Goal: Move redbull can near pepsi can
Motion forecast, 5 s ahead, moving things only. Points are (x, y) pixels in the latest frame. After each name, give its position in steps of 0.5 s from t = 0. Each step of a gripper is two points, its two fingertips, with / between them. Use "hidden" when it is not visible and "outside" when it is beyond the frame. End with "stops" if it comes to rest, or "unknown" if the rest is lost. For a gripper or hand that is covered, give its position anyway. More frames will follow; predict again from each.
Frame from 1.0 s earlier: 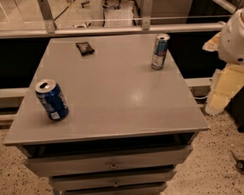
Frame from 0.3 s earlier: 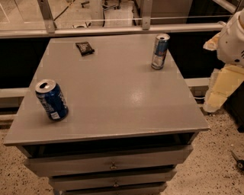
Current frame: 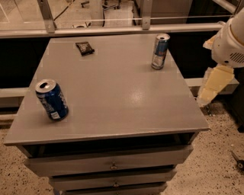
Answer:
slim blue and silver Red Bull can: (160, 51) (160, 51) (160, 51) (160, 51) (160, 51) (160, 51) (158, 51) (155, 51) (155, 50) (141, 55) (118, 59)
robot gripper with yellow fingers: (200, 103)/(204, 46) (188, 92)/(201, 46) (176, 82)/(197, 48) (165, 76)/(185, 49) (153, 72)/(170, 49) (148, 67)/(161, 47) (147, 62)/(156, 47) (147, 58)/(153, 47) (148, 56)/(153, 47) (134, 60)/(139, 50) (111, 65)/(116, 55)

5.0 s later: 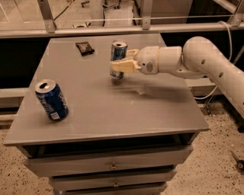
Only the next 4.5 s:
slim blue and silver Red Bull can: (118, 59) (102, 64) (92, 72) (88, 75) (86, 75) (82, 77) (76, 80) (71, 84) (71, 88) (70, 91)
robot gripper with yellow fingers: (111, 65)/(116, 55) (94, 70)/(100, 59) (84, 78)/(91, 66) (80, 82)/(87, 69) (78, 83)/(85, 69) (75, 85)/(82, 70) (70, 88)/(75, 73) (66, 93)/(71, 75) (68, 98)/(70, 76) (75, 105)/(69, 72)

